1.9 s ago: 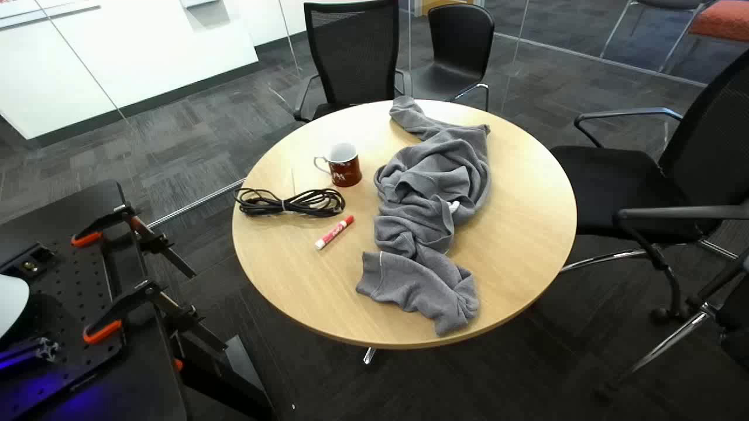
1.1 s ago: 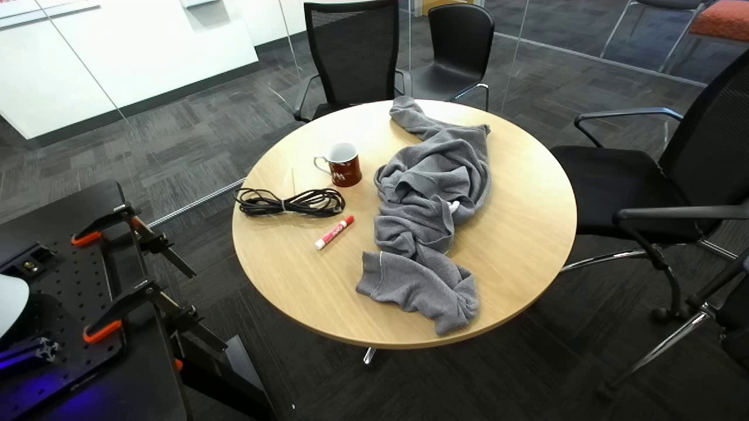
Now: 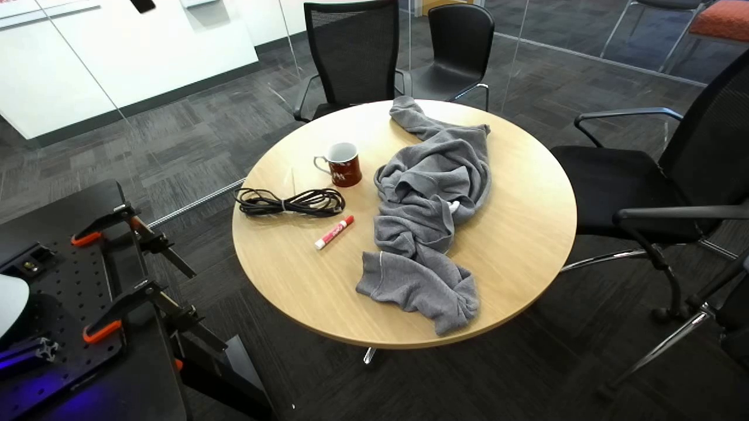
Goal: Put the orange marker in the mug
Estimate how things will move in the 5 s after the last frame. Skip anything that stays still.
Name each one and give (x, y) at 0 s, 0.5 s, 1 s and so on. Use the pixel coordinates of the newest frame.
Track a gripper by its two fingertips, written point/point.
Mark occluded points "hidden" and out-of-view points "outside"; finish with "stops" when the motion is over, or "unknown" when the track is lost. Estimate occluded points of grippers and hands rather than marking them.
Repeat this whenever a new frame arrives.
gripper: (151, 7)/outside (205, 69)/(202, 52) (242, 113)/(236, 94) (261, 151)/(257, 128) (273, 177)/(271, 153) (280, 185)/(279, 159) (284, 187)/(283, 162) (303, 195)/(299, 172) (320, 209)/(308, 188) (333, 219)/(315, 199) (339, 225)/(319, 207)

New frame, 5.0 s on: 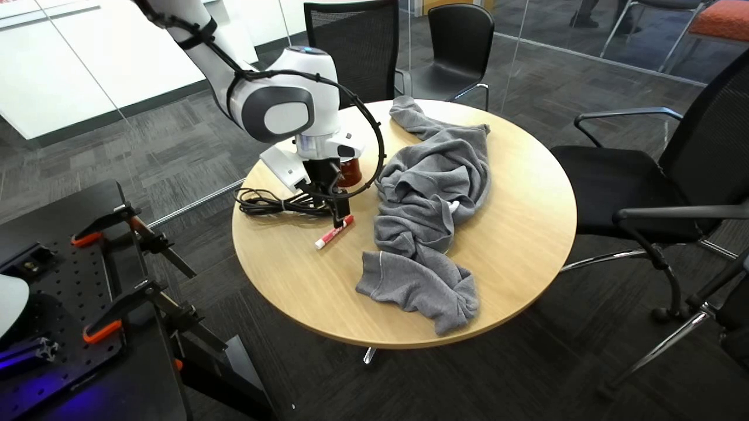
orange marker: (335, 232) (335, 232) (335, 232) (335, 232) (335, 232) (336, 233) (337, 233) (337, 230) (339, 224) (338, 207) (328, 184)
gripper: (339, 225)/(319, 207) (343, 228)/(324, 210) (345, 232)/(326, 214) (344, 231)/(333, 221) (343, 232)/(336, 225) (344, 233)/(333, 223) (340, 229)/(336, 225) (342, 230)/(336, 225) (343, 227)/(339, 224) (344, 208)/(340, 205) (333, 184)/(330, 181)

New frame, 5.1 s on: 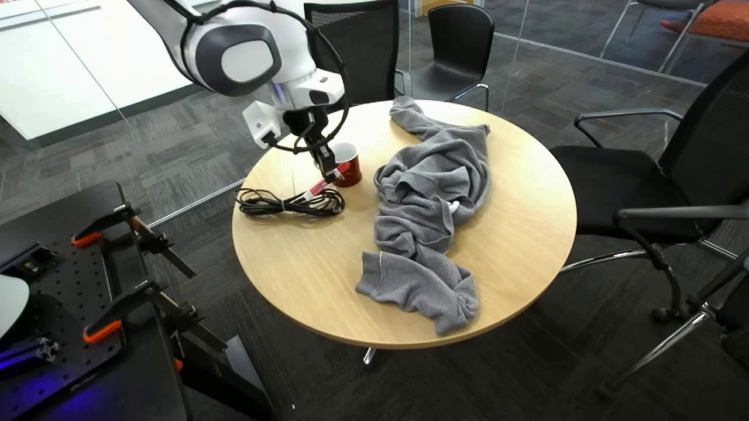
orange marker: (326, 181) (330, 149) (328, 125) (327, 118) (326, 111) (324, 108) (321, 106) (318, 103) (319, 100) (321, 106) (324, 115)
gripper: (332, 181)/(329, 177) (335, 150)/(333, 145) (333, 125)/(331, 121) (327, 113)/(324, 110) (332, 111)/(329, 108) (338, 102)/(332, 101) (327, 100)/(319, 100) (325, 99)/(316, 99) (327, 100)/(318, 100) (325, 98)/(317, 100) (325, 111)/(318, 113)

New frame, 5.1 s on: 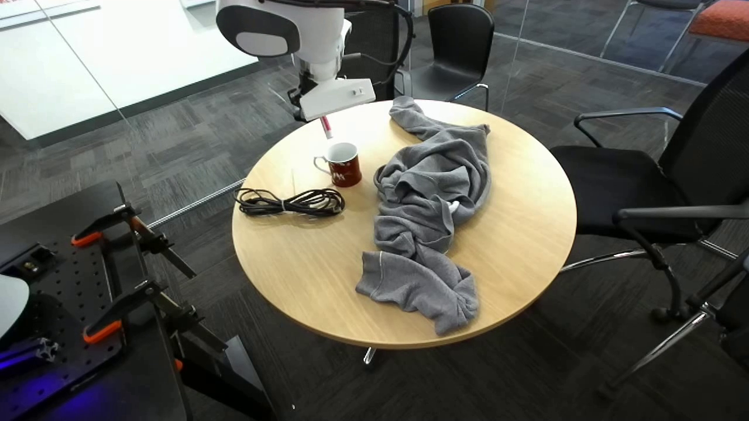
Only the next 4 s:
orange marker: (324, 116) (324, 116) (325, 118) (328, 124) (333, 131) (340, 149) (344, 161) stops
gripper: (325, 112)/(318, 114) (325, 113)/(319, 115) (327, 115)/(320, 118) (329, 120)/(323, 122) (334, 124)/(328, 126) (343, 123)/(326, 127) (350, 110)/(319, 119) (341, 72)/(309, 85) (317, 37)/(282, 56)

